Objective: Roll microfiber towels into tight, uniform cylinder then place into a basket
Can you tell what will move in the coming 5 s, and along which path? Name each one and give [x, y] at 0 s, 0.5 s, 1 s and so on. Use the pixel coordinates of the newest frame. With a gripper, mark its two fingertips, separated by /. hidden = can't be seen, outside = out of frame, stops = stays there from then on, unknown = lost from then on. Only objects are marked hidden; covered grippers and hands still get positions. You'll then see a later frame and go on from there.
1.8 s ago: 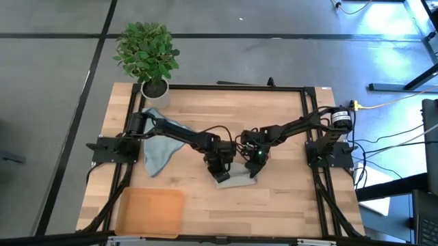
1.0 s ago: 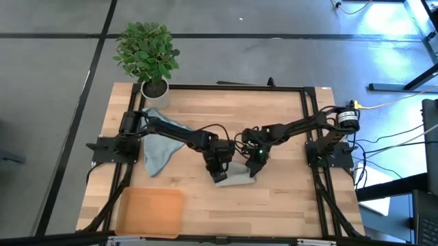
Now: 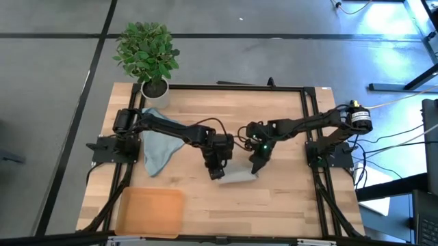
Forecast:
robot's left gripper: [217, 181]/[217, 181] [219, 181]/[219, 181] [218, 186]/[218, 186] [221, 180]/[221, 180] [223, 174]/[223, 174] [222, 172]/[222, 172] [220, 173]/[220, 173] [220, 173]/[220, 173] [220, 173]/[220, 173] [218, 170]/[220, 173] [219, 168]/[219, 171]
robot's right gripper: [255, 174]/[256, 174] [255, 174]/[256, 173] [258, 178]/[258, 178] [257, 173]/[257, 173] [257, 169]/[257, 169] [254, 170]/[255, 169] [252, 168]/[255, 164] [248, 174]/[249, 168] stops

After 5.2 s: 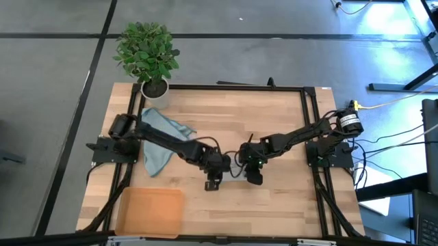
light gray microfiber towel: [238, 170] [238, 170] [238, 170] [238, 169] [239, 169] [239, 169] [239, 169] [239, 169] [240, 171] [242, 177] [245, 183]
robot's right gripper: [246, 176]/[246, 171] [246, 175]/[246, 170] [253, 179]/[252, 173] [257, 186]/[254, 179] [253, 185]/[250, 178] [251, 185]/[249, 180] [250, 182]/[247, 173] [249, 178]/[247, 169] [248, 175]/[248, 174] [252, 185]/[251, 184] [257, 188]/[257, 188]

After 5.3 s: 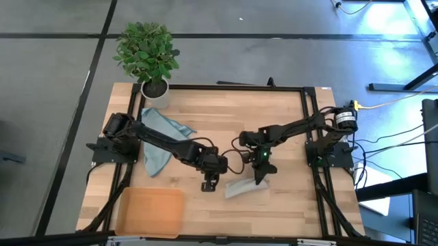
robot's left gripper: [219, 173]/[219, 176] [231, 180]/[230, 183] [232, 188]/[231, 191] [233, 189]/[232, 192] [235, 179]/[234, 182] [232, 185]/[232, 188] [234, 185]/[233, 188] [234, 185]/[233, 188] [228, 179]/[227, 182] [237, 186]/[235, 189] [235, 180]/[233, 183]
robot's right gripper: [257, 185]/[257, 185] [258, 186]/[257, 185] [260, 189]/[260, 189] [260, 189]/[260, 188] [260, 189]/[260, 188] [257, 181]/[257, 181] [257, 180]/[257, 180] [253, 173]/[254, 173] stops

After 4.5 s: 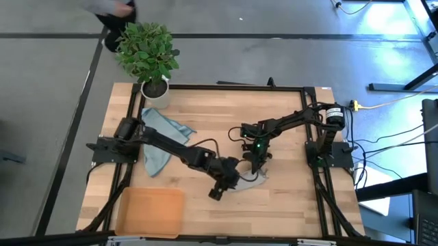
robot's left gripper: [237, 186]/[235, 189] [235, 180]/[233, 183] [234, 181]/[232, 184] [233, 181]/[232, 184] [233, 181]/[232, 184] [233, 178]/[232, 181] [233, 178]/[232, 180] [233, 178]/[232, 180] [233, 177]/[232, 180] [234, 177]/[232, 181] [230, 173]/[229, 178]
robot's right gripper: [253, 173]/[254, 173] [253, 173]/[254, 173] [253, 172]/[253, 172] [252, 171]/[254, 170] [254, 163]/[255, 162] [258, 170]/[257, 164] [256, 176]/[253, 169] [256, 178]/[253, 171] [253, 178]/[251, 172] [253, 178]/[251, 172] [249, 178]/[247, 172]

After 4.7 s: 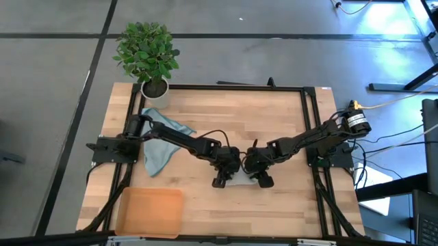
robot's left gripper: [234, 174]/[233, 179] [226, 174]/[225, 179] [209, 172]/[208, 177] [206, 169]/[206, 174] [205, 171]/[205, 176] [210, 169]/[211, 175] [213, 170]/[214, 175] [219, 168]/[222, 180] [229, 167]/[231, 185] stops

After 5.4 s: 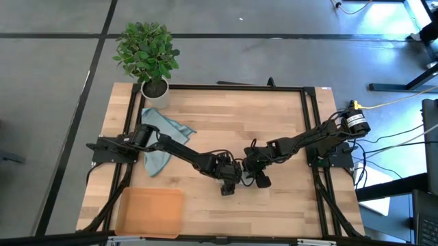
light gray microfiber towel: [237, 175] [238, 175] [238, 174] [238, 174] [238, 174] [236, 171] [221, 171] [191, 182] [162, 199] stops
robot's left gripper: [231, 167]/[234, 182] [232, 171]/[233, 177] [232, 173]/[232, 175] [232, 173]/[232, 175] [232, 174]/[232, 176] [223, 172]/[223, 174] [208, 170]/[209, 172] [177, 181]/[178, 183] [147, 200]/[147, 202] [147, 209]/[147, 211] [155, 198]/[155, 200]
robot's right gripper: [246, 179]/[244, 172] [246, 179]/[244, 172] [246, 179]/[244, 172] [246, 179]/[243, 172] [245, 179]/[243, 172] [248, 174]/[246, 167] [254, 168]/[252, 160] [255, 170]/[253, 162] [254, 170]/[252, 162] stops

